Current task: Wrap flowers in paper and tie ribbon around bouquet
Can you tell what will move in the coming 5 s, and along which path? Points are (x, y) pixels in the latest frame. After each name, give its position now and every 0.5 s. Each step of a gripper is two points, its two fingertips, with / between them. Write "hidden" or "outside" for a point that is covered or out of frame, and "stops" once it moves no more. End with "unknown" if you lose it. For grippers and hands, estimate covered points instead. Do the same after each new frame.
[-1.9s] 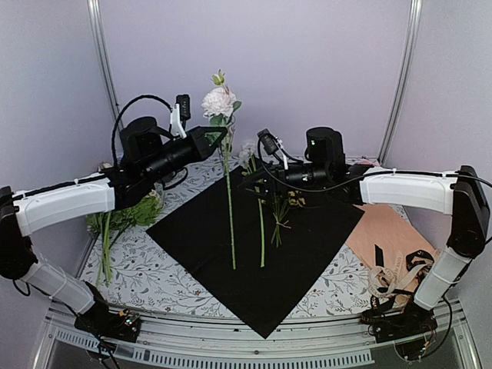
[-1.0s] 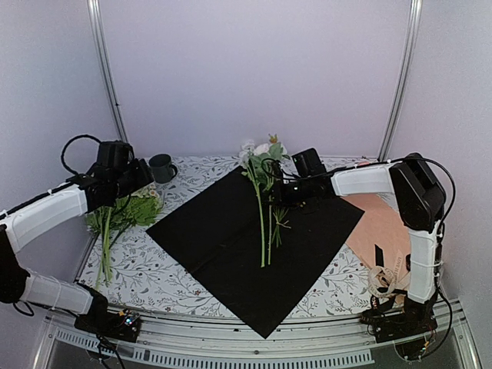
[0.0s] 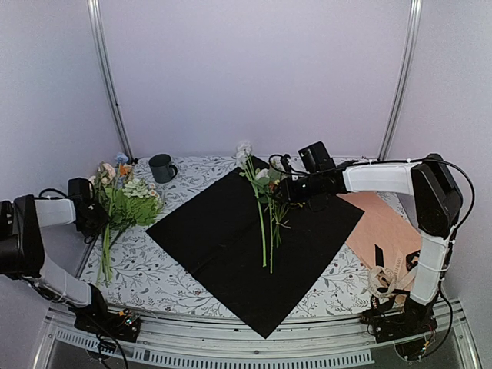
pink rose stem: (107, 200) (98, 182) (129, 131) (207, 104) (230, 124) (253, 144) (237, 193) (224, 207) (225, 207) (238, 205) (245, 203)
robot's left gripper: (98, 227)/(104, 221) (101, 221)/(101, 221) (119, 141)/(119, 141) (233, 148)/(233, 148) (251, 148)/(251, 148) (203, 164)/(228, 157) (165, 203)/(191, 198) (169, 219)/(185, 219) (183, 199)/(192, 199) (200, 186)/(208, 188) (217, 172)/(225, 176)
robot's right gripper: (273, 197)/(281, 197) (274, 200)/(282, 200) (263, 193)/(270, 191) (229, 186)/(234, 177) (230, 183)/(233, 179) (248, 196)/(249, 196) (253, 219)/(257, 220) (261, 212)/(270, 214) (281, 231)/(288, 231) (278, 249)/(284, 247) (269, 258)/(274, 256)

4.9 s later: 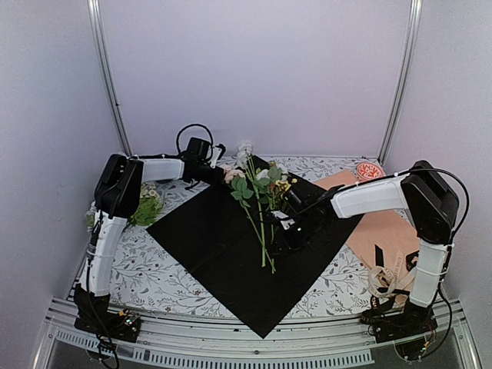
white rose stem: (270, 196) (269, 196) (268, 196) (261, 197) stops
robot's left gripper: (216, 174)/(223, 178) (218, 160)/(229, 165) (185, 193)/(197, 196) (181, 211)/(193, 213) (178, 205)/(193, 208) (182, 200)/(205, 206) (183, 206)/(206, 213) (221, 256)/(232, 280) (241, 297)/(238, 317) (244, 296)/(243, 299) (243, 279)/(243, 279)
robot's right gripper: (271, 256)/(276, 255) (264, 245)/(270, 244) (283, 221)/(290, 221) (264, 224)/(270, 223) (270, 228)/(280, 224) (259, 316)/(276, 289) (270, 310)/(284, 291) (273, 291)/(281, 283) (272, 290)/(280, 284) (273, 293)/(280, 287) (277, 262)/(285, 257)

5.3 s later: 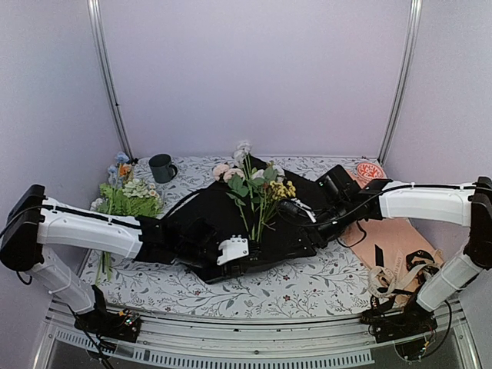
robot's left gripper: (241, 266)/(241, 266) (243, 270)/(243, 270) (243, 270)/(243, 270) (239, 260)/(240, 282) (232, 273)/(235, 289) (234, 276)/(235, 281) (234, 268)/(236, 278) (238, 273)/(239, 277) (231, 276)/(231, 276) (220, 273)/(220, 274) (230, 257)/(234, 273)
robot's right gripper: (283, 256)/(288, 248) (290, 276)/(291, 247) (283, 272)/(282, 258) (285, 269)/(285, 269) (293, 263)/(293, 263) (298, 252)/(298, 252) (298, 237)/(298, 236) (295, 235)/(296, 235) (297, 256)/(297, 256) (292, 259)/(292, 259) (288, 256)/(288, 256)

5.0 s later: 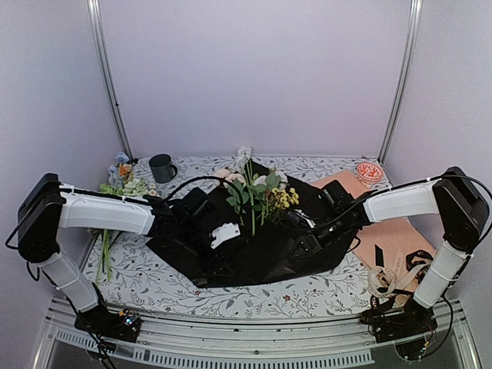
pink rose stem: (238, 204) (238, 202) (237, 201) (237, 197) (237, 194) stops
black wrapping paper: (254, 230) (254, 229) (254, 228) (254, 224) (254, 219) stops
robot's left gripper: (229, 258)/(233, 274) (238, 257)/(241, 268) (242, 262)/(242, 262) (236, 253)/(236, 253) (236, 242)/(236, 242) (236, 234)/(236, 234) (237, 241)/(237, 241) (238, 241)/(238, 241) (223, 219)/(231, 231) (243, 242)/(246, 247) (216, 261)/(219, 264)
robot's right gripper: (289, 257)/(289, 257) (287, 245)/(287, 245) (286, 240)/(287, 240) (301, 219)/(305, 219) (314, 240)/(315, 240) (316, 241)/(317, 241) (323, 220)/(323, 220) (291, 233)/(291, 233) (302, 250)/(302, 250) stops

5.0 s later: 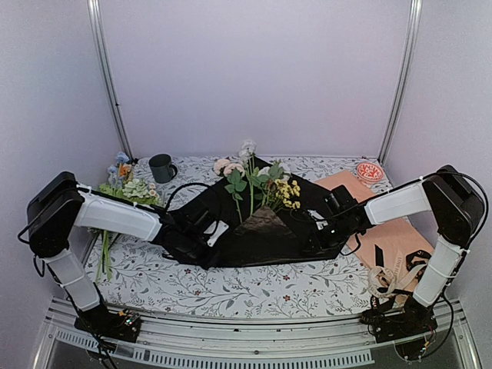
robot's left gripper: (216, 261)/(219, 264) (187, 260)/(193, 261) (208, 237)/(213, 239) (215, 259)/(219, 261) (215, 259)/(220, 261) (216, 259)/(220, 261) (220, 258)/(224, 260) stops
robot's right gripper: (302, 252)/(303, 252) (303, 253)/(304, 253) (305, 253)/(305, 253) (304, 250)/(310, 249) (325, 164)/(348, 147) (266, 244)/(266, 244) (256, 267)/(256, 267) (268, 263)/(268, 263) (273, 257)/(273, 257) (314, 253)/(314, 253) (338, 247)/(338, 247)

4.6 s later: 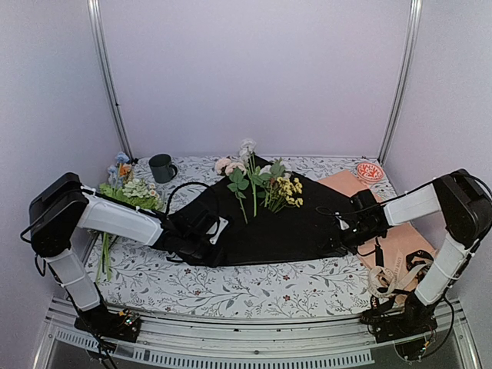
robot's left gripper: (220, 258)/(224, 260) (220, 258)/(224, 260) (220, 258)/(224, 260) (220, 258)/(224, 260) (218, 259)/(222, 261) (216, 260)/(220, 263) (214, 263)/(218, 264) (196, 276)/(201, 276) (196, 267)/(201, 267) (264, 249)/(267, 252) (257, 263)/(258, 266)
robot's right gripper: (319, 252)/(319, 252) (338, 241)/(338, 242) (280, 256)/(281, 255) (308, 256)/(308, 256) (329, 256)/(330, 256) (320, 225)/(320, 225) (303, 256)/(303, 256) stops

